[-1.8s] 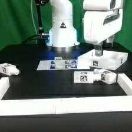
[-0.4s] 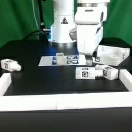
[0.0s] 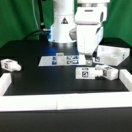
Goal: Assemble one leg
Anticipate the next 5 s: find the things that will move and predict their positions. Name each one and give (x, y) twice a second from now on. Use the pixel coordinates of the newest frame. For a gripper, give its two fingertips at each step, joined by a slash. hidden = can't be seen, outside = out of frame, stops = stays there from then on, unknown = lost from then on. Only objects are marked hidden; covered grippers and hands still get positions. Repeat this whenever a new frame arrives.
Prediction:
white table leg with tags: (88, 73) (88, 73) (88, 72) (69, 69) (49, 67) (36, 68) stops
gripper: (89, 65)/(92, 58) (79, 76)/(82, 69) (80, 75)/(82, 70) (67, 71)/(68, 68) (38, 68)/(41, 65) (28, 70)/(31, 67) (27, 72)/(34, 65) (56, 64)/(68, 59) (58, 64)/(70, 58) (84, 62)/(98, 57) (90, 65)/(105, 60)

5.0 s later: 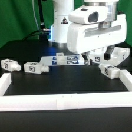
white table leg with tags: (110, 71) (110, 71) (110, 71) (107, 71) (97, 69) (77, 65) (67, 65) (56, 68) (47, 72) (37, 76) (35, 77)
gripper: (90, 65)/(105, 60) (107, 69)/(121, 65) (107, 73)/(120, 68) (110, 72)/(118, 69) (99, 69)/(105, 67) (74, 67)/(81, 65) (69, 67)/(77, 65) (52, 68)/(61, 66) (41, 77)/(49, 74) (31, 78)/(40, 76) (33, 75)/(52, 70)

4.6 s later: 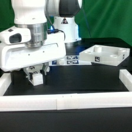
white square tabletop: (105, 55) (105, 55) (105, 55) (105, 55) (105, 55) (105, 55) (105, 55) (105, 55) (102, 55) (99, 55) (98, 54)
gripper: (31, 79)/(41, 76) (39, 69)/(58, 65) (67, 55)/(83, 52) (72, 54)/(87, 51) (89, 50)/(102, 48) (97, 55)/(106, 51) (96, 57)/(105, 53) (95, 62)/(103, 58) (97, 61)/(102, 58) (92, 60)/(93, 59) (86, 56)/(87, 56)

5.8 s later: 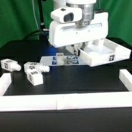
white square tabletop: (99, 52) (93, 54) (88, 56) (90, 65) (92, 77) (95, 79) (97, 81) (102, 84) stops
gripper: (79, 55)/(80, 54) (77, 55)/(78, 55) (61, 59)/(62, 59) (59, 62)/(61, 62) (64, 78)/(66, 78) (66, 78)/(68, 78) (69, 86)/(71, 86) (70, 87)/(72, 87) (67, 82)/(79, 81) (54, 70)/(75, 66) (37, 76)/(57, 69)

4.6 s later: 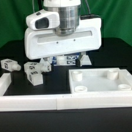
white table leg with tags: (35, 77) (35, 77) (35, 77) (35, 77) (35, 77) (35, 77) (36, 76) (38, 75) (39, 74) (63, 52) (69, 53)
gripper: (53, 71)/(75, 66) (34, 77)/(53, 71) (34, 77)/(53, 71) (29, 80)/(49, 74) (31, 80)/(50, 73) (29, 77)/(48, 71) (31, 80)/(50, 75) (31, 80)/(46, 76) (38, 75)/(46, 72) (56, 53)/(66, 52) (66, 53)/(76, 53)

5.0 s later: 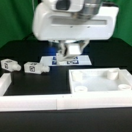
white table leg with tags: (69, 53) (97, 55) (107, 58) (115, 58) (122, 61) (124, 66) (126, 71) (126, 72) (126, 73) (127, 74) (127, 74)
gripper: (66, 53)/(76, 53) (104, 53)/(114, 53) (98, 56)/(110, 55) (116, 55)/(128, 53) (113, 55)/(124, 53) (115, 56)/(127, 55) (121, 67)/outside (125, 66)/outside (121, 66)/outside (122, 70)/outside (121, 69)/outside

